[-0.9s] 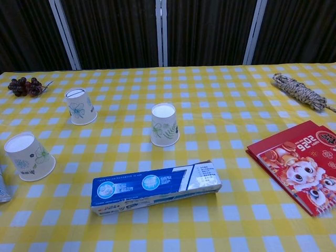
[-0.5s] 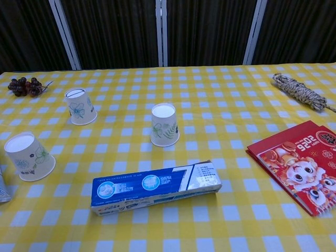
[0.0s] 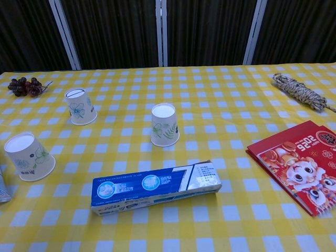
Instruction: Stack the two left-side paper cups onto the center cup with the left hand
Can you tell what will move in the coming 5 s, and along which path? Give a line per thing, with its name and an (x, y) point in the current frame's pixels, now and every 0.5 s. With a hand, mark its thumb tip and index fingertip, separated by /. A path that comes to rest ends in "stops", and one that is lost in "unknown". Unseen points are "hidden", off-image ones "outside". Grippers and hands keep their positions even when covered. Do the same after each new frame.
white paper cup with green and blue flowers: (30, 157) (30, 157) (30, 157) (31, 156) (35, 148) (60, 107) (111, 80) (142, 95) (156, 103) (165, 118) (165, 119)
five-fingered robot hand: outside outside (0, 155)/(24, 122) (14, 158)/(35, 133) (24, 152)/(42, 131) (49, 111)/(65, 88) (102, 84)/(116, 60) (134, 97)/(149, 74) (148, 100)/(164, 68) (151, 105)/(174, 58) (89, 93)/(114, 46)

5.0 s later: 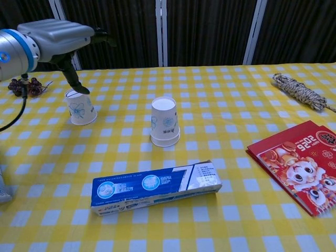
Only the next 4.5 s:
white paper cup with black line on base: (81, 107) (81, 107) (81, 107) (80, 107) (85, 94) (119, 67) (162, 70) (154, 85) (160, 101) (164, 111)
five-fingered robot hand: (89, 93)/(114, 46) (42, 101)/(60, 61) (53, 108)/(69, 78) (67, 108)/(80, 87) (74, 94)/(84, 75) (106, 67)/(116, 43) (147, 69)/(163, 43) (140, 82)/(156, 58) (136, 94)/(156, 59) (133, 100)/(156, 59)

